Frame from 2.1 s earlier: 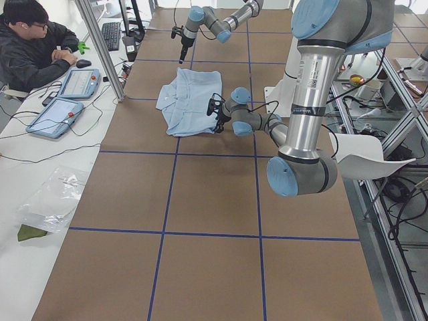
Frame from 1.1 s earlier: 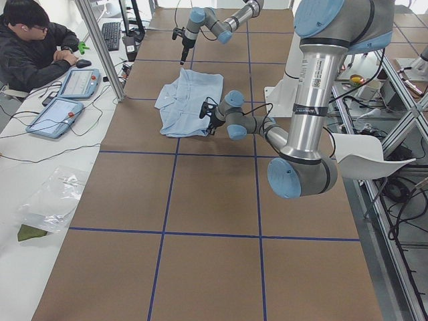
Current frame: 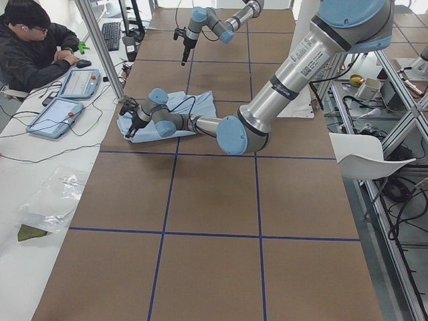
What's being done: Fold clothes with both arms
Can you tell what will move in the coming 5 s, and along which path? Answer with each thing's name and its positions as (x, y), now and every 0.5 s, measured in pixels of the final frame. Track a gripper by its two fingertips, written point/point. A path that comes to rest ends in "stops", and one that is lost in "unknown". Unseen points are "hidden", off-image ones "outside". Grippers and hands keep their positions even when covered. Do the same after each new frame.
robot's left gripper: (127, 136)/(127, 136) (126, 138)/(130, 130) (135, 141)/(142, 127) (137, 142)/(144, 128) (137, 143)/(144, 128) (138, 143)/(144, 128) (138, 143)/(145, 128) (138, 143)/(145, 128) (138, 143)/(145, 128) (139, 142)/(145, 127) (156, 131)/(161, 116)
robot's right gripper: (184, 66)/(186, 59) (186, 71)/(189, 65) (195, 86)/(201, 80) (199, 96)/(206, 89) (198, 99)/(205, 92) (199, 101)/(204, 95) (200, 101)/(204, 97) (200, 101)/(204, 97) (202, 100)/(202, 99) stops

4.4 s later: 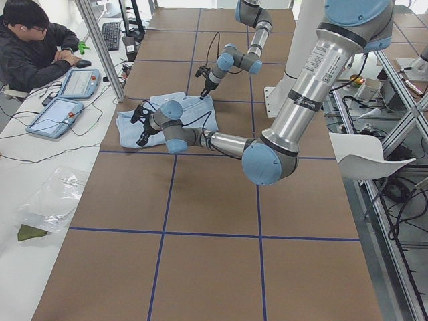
light blue shirt: (169, 120) (169, 120) (169, 120) (169, 120) (169, 120) (170, 119) (172, 116) (175, 113) (189, 108) (204, 102) (212, 99)
robot's left gripper: (138, 143)/(145, 128) (149, 133)/(154, 118) (187, 129)/(190, 113) (209, 128)/(208, 113) (217, 129)/(214, 118) (217, 131)/(214, 122) (214, 127)/(214, 126) (216, 113)/(216, 113) (233, 91)/(233, 90) (251, 78)/(251, 78) (225, 92)/(225, 92)
robot's right gripper: (202, 99)/(202, 99) (201, 97)/(201, 97) (201, 97)/(201, 97) (201, 97)/(201, 97) (201, 97)/(201, 97) (202, 97)/(202, 97) (202, 96)/(202, 96) (208, 84)/(208, 84) (231, 71)/(231, 71) (242, 64)/(242, 64) (225, 68)/(225, 68)

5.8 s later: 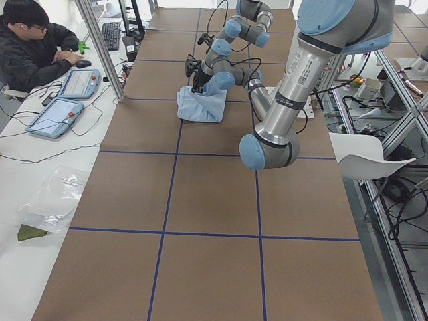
robot's left gripper: (192, 93)/(192, 92) (180, 105)/(180, 104) (175, 111)/(175, 110) (171, 111)/(171, 109) (169, 112)/(173, 102) (169, 115)/(174, 102) stops
robot's right gripper: (199, 72)/(199, 72) (189, 83)/(189, 83) (188, 84)/(188, 84) (184, 81)/(184, 81) (181, 83)/(185, 76) (190, 91)/(192, 84) (190, 92)/(189, 87) (190, 95)/(189, 89) (191, 97)/(191, 89) (191, 97)/(191, 92) (185, 90)/(185, 90)

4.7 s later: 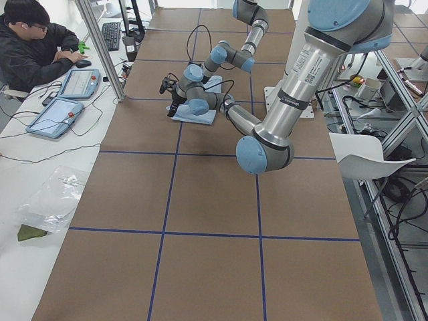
robot's left gripper: (169, 116)/(174, 103) (169, 116)/(174, 103) (169, 115)/(174, 102) (174, 115)/(180, 102) (177, 117)/(185, 105) (162, 148)/(177, 137) (148, 210)/(167, 195) (174, 262)/(188, 239) (209, 277)/(217, 250) (202, 253)/(209, 229) (199, 227)/(207, 205)
robot's right gripper: (190, 94)/(190, 93) (182, 89)/(182, 89) (178, 86)/(178, 86) (175, 80)/(176, 76) (182, 57)/(183, 50) (192, 34)/(191, 27) (207, 14)/(203, 8) (225, 10)/(223, 5) stops

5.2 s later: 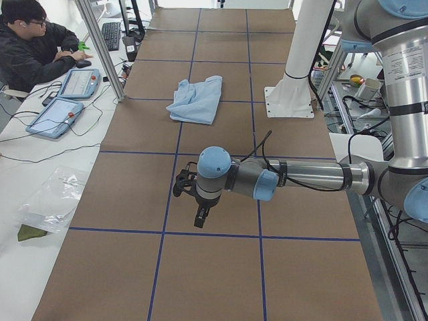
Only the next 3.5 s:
robot's left gripper: (200, 223)/(208, 201) (200, 224)/(208, 202) (201, 229)/(209, 207) (203, 232)/(211, 209) (206, 236)/(213, 213) stops

